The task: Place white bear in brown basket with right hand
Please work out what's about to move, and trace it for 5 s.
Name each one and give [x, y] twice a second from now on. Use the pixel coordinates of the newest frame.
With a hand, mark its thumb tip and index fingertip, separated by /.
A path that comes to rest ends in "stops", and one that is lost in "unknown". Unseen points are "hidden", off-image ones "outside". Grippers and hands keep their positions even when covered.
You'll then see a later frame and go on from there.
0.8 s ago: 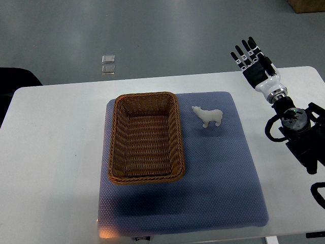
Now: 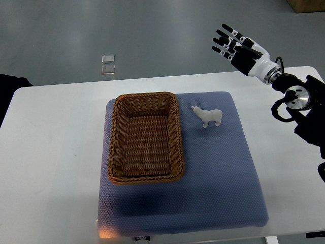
white bear figurine: [208, 116] [208, 116] [208, 116] [208, 116] [208, 116] [210, 117] [214, 93] [204, 47] [156, 81] [131, 108] [138, 120]
black and white robot hand: [238, 48]/[223, 25] [222, 74]/[208, 50] [210, 97]/[195, 72] [209, 107]/[198, 86] [209, 117]/[200, 100] [207, 121]/[204, 109] [211, 97]/[208, 84] [202, 53]/[197, 35] [154, 87]/[148, 71] [128, 113]/[122, 99] [135, 125]/[130, 111]

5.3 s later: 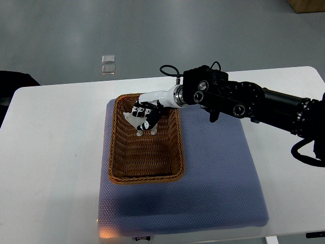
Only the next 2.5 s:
white bear figurine: [142, 124] [141, 127] [141, 130] [141, 133] stops
black and white robot hand: [139, 128]/[134, 115] [141, 110]/[134, 91] [143, 92]/[134, 68] [161, 65]/[153, 39] [231, 21]/[227, 6] [247, 41]/[245, 23]

